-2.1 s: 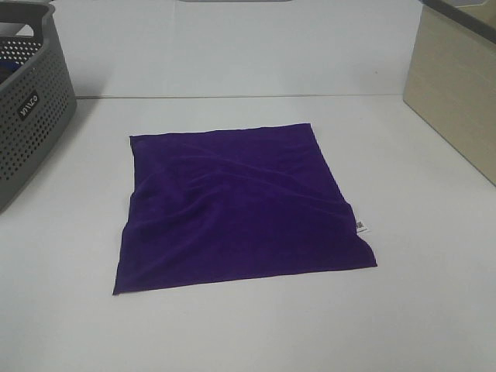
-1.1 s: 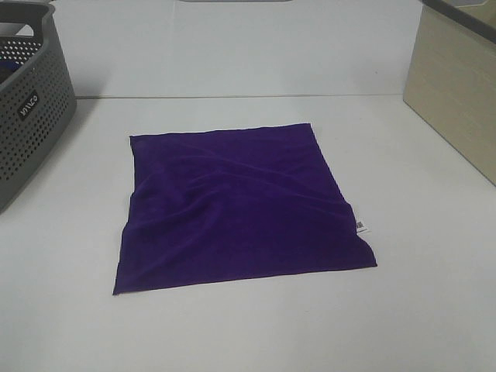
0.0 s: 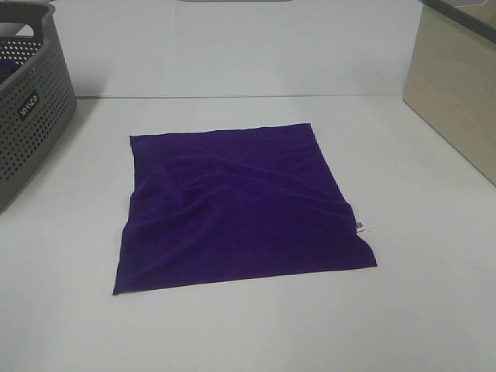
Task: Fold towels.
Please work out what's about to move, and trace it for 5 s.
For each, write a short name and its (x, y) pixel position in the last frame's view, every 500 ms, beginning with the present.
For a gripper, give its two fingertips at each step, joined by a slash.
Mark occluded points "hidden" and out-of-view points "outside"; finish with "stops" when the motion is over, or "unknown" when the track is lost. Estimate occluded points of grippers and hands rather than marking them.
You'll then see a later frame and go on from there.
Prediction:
left gripper: outside outside outside outside outside (127, 245)/(60, 258) (143, 252)/(82, 267) (149, 251)/(89, 267) (159, 243)/(101, 262) (177, 257)/(147, 267) (185, 267)/(177, 269)
right gripper: outside outside outside outside outside (397, 193)/(440, 219) (377, 211)/(414, 241) (364, 214)/(398, 245) (344, 223)/(378, 249) (332, 241)/(351, 253) (329, 251)/(335, 254)

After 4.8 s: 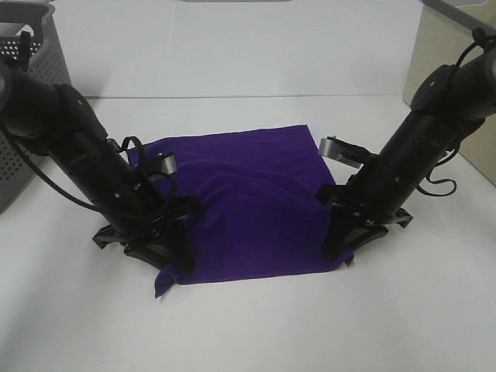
purple towel: (242, 207) (241, 199) (238, 166) (234, 150) (230, 153) (228, 157) (228, 157) (236, 155) (237, 154) (218, 152) (207, 152)
left gripper: (190, 270)/(181, 271) (178, 258)/(172, 262) (181, 183)/(175, 187) (176, 141)/(170, 145) (173, 146)/(155, 150) (167, 152)/(136, 161) (158, 148)/(118, 168) (179, 150)/(135, 167) (198, 147)/(162, 156) (186, 130)/(167, 136) (187, 121)/(181, 124)
right gripper: (326, 253)/(332, 257) (332, 241)/(338, 244) (318, 142)/(323, 145) (300, 102)/(305, 105) (287, 119)/(305, 121) (292, 118)/(325, 119) (305, 100)/(351, 99) (311, 93)/(362, 91) (314, 81)/(367, 78) (319, 48)/(376, 48) (325, 14)/(387, 16)

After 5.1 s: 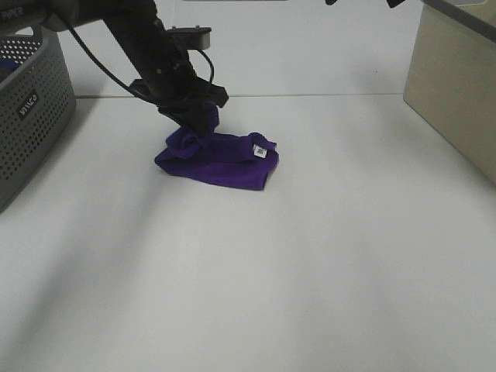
purple towel: (217, 155) (228, 157) (231, 155) stops
left gripper: (208, 133)/(203, 136) (265, 144)/(243, 148) (293, 124)/(252, 134) (291, 92)/(254, 109) outside outside outside outside outside outside outside

